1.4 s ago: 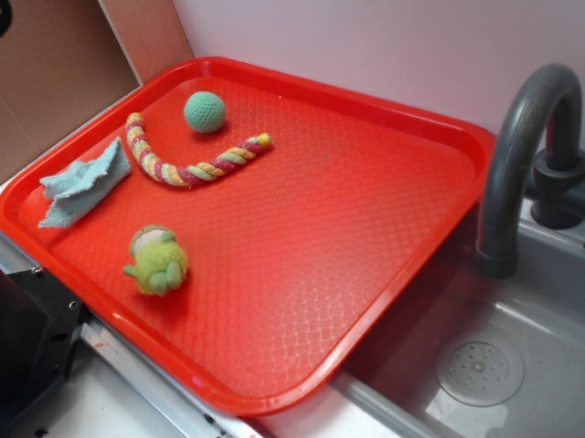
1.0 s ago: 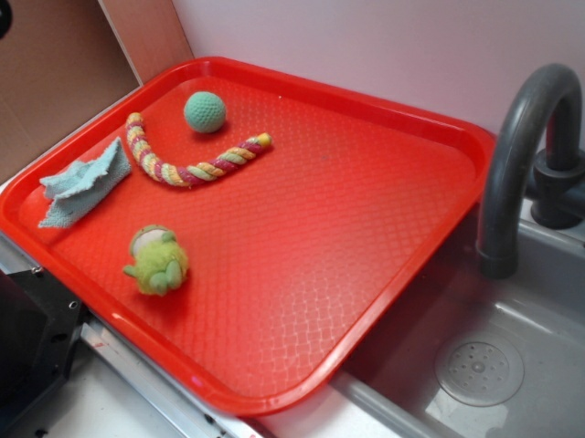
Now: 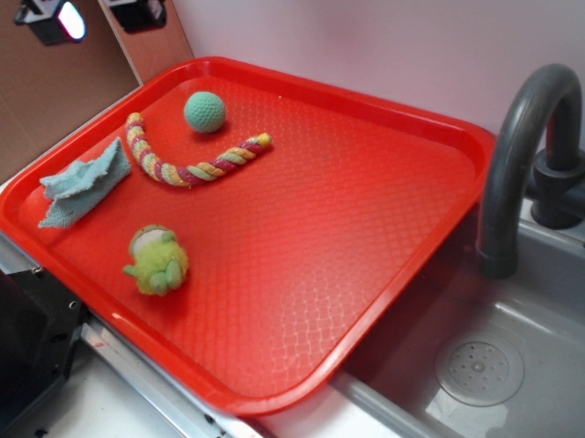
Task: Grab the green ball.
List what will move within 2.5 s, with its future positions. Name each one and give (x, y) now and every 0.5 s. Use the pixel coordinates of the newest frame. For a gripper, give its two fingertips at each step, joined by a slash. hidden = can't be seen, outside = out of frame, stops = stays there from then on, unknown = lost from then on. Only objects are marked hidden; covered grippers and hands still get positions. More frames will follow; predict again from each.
green ball: (205, 112) (205, 112) (206, 113) (203, 115) (178, 86) (124, 19)
robot's right gripper: (80, 37)/(145, 26) (139, 69)/(193, 55) (191, 121)/(242, 115) (215, 133)/(257, 132) (206, 115)/(236, 115) (137, 20)/(166, 21)

